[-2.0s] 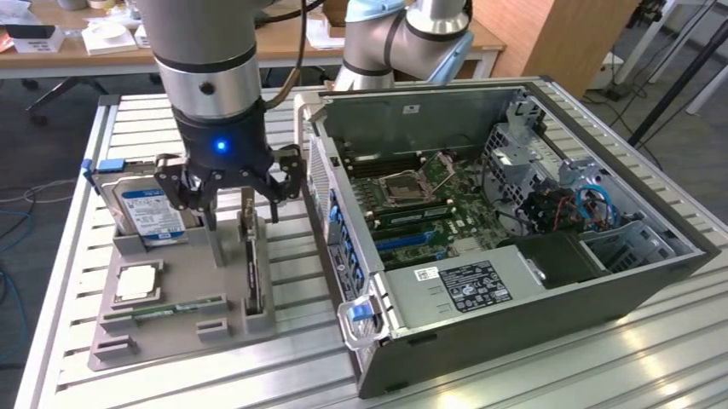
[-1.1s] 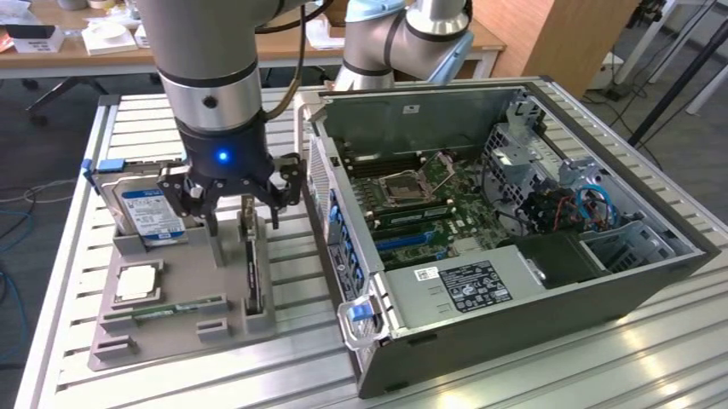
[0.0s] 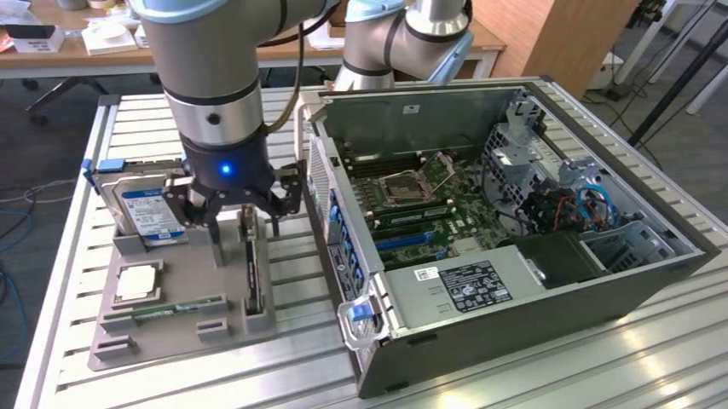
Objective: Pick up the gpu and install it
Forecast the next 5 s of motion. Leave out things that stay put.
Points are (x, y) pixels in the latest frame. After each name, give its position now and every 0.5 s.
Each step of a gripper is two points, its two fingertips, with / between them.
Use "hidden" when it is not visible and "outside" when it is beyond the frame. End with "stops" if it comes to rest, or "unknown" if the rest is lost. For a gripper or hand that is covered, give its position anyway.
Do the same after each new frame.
gripper: (287, 230)/(235, 235) (288, 233)/(236, 238) (288, 236)/(236, 241) (288, 238)/(237, 243) (288, 241)/(237, 246) (288, 241)/(237, 246) (289, 245)/(237, 251) (289, 248)/(238, 253) stops

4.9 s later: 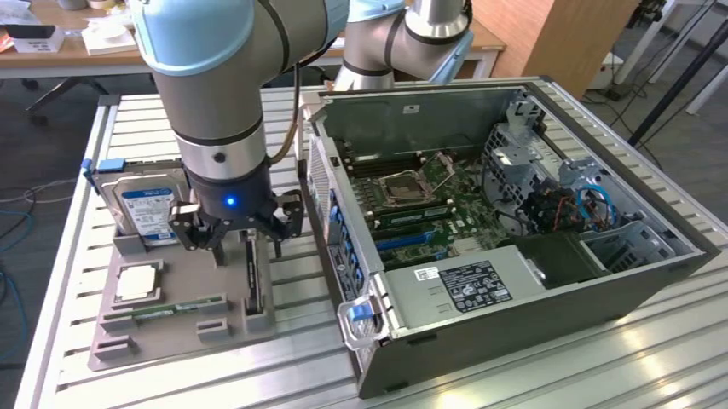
gripper: (289, 251)/(238, 257) (289, 252)/(238, 258) (289, 253)/(239, 259) (289, 253)/(239, 259) (289, 253)/(239, 259) (289, 253)/(239, 259) (285, 255)/(244, 260) (277, 257)/(252, 260) stops

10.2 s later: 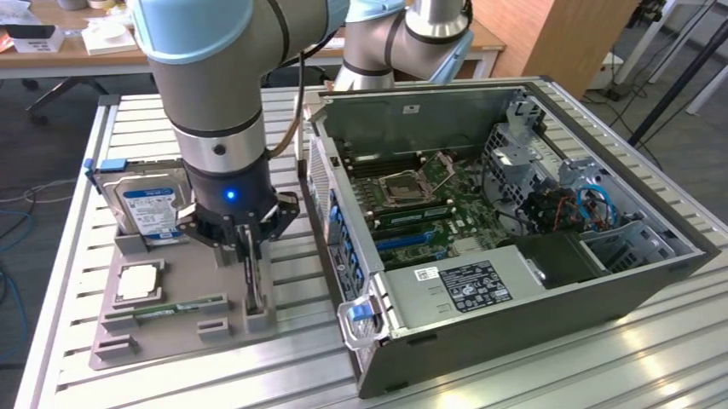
slim black graphics card: (251, 257) (251, 251) (250, 244) (248, 235) (247, 227) (247, 221) (246, 216) (246, 211) (245, 205) (245, 199) (243, 191)
gripper: (270, 253)/(258, 255) (270, 248)/(257, 250) (270, 240)/(256, 242) (269, 231)/(255, 233) (268, 223)/(255, 224) (268, 216)/(254, 217) (268, 209)/(253, 210) (268, 203)/(253, 205) (267, 200)/(252, 201) (267, 194)/(252, 196) (267, 186)/(251, 188)

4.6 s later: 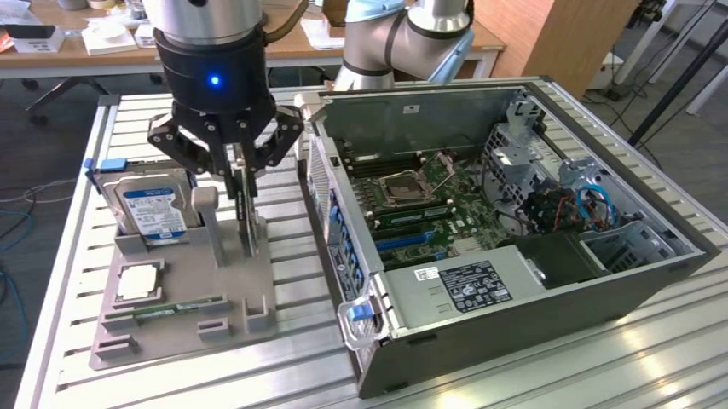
slim black graphics card: (245, 198) (243, 189) (242, 181) (241, 175) (240, 169) (239, 163) (239, 157) (239, 153) stops
gripper: (267, 193)/(252, 195) (267, 185)/(251, 186) (266, 177)/(250, 178) (266, 170)/(250, 172) (265, 164)/(249, 165) (265, 158)/(248, 159) (265, 152)/(248, 153) (264, 147)/(247, 149) stops

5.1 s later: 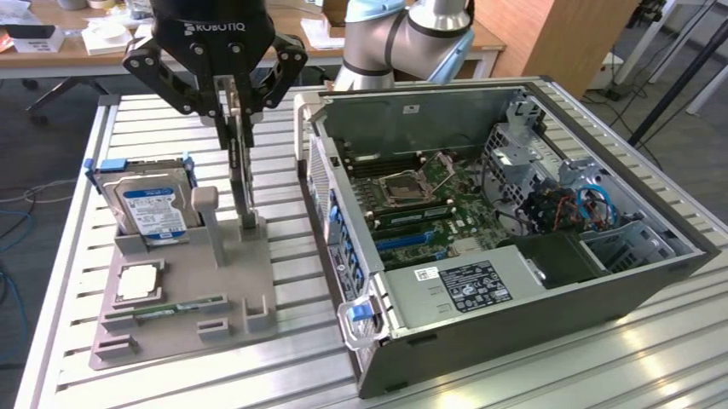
slim black graphics card: (238, 149) (237, 145) (236, 141) (244, 139) (259, 137) (273, 136) (288, 134) (303, 133) (320, 131) (337, 129) (347, 128)
gripper: (264, 143)/(247, 144) (264, 143)/(247, 144) (264, 138)/(246, 139) (264, 136)/(246, 137) (268, 135)/(251, 137) (285, 134)/(268, 135) (302, 133)/(286, 134) (319, 131)/(303, 132) (334, 130)/(318, 131) (349, 129)/(333, 130) (368, 127)/(353, 128)

